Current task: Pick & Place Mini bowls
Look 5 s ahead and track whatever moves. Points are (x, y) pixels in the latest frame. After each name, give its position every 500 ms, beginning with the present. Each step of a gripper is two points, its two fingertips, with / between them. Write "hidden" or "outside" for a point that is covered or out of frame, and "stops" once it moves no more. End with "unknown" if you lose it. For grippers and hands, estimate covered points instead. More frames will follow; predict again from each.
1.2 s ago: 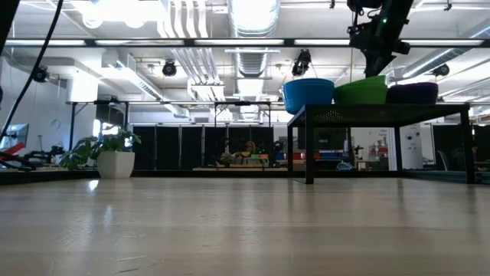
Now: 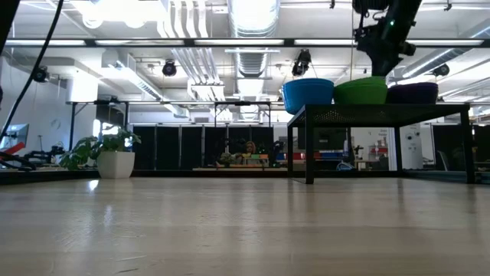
robot's left gripper: outside outside outside outside outside outside outside outside outside (109, 8)/(109, 8) (119, 45)/(119, 45)
robot's right gripper: (372, 95)/(374, 95) (368, 73)/(369, 73) (375, 28)/(375, 28) (377, 4)/(377, 4) outside outside outside outside outside (425, 5)/(425, 5) (405, 50)/(405, 50)

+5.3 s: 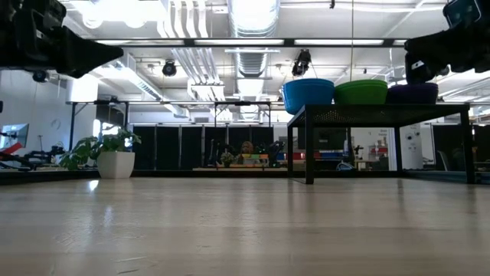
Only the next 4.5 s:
robot's left gripper: (121, 55)/(121, 55) (122, 68)/(122, 68) stops
robot's right gripper: (402, 62)/(402, 62) (399, 74)/(399, 74) stops

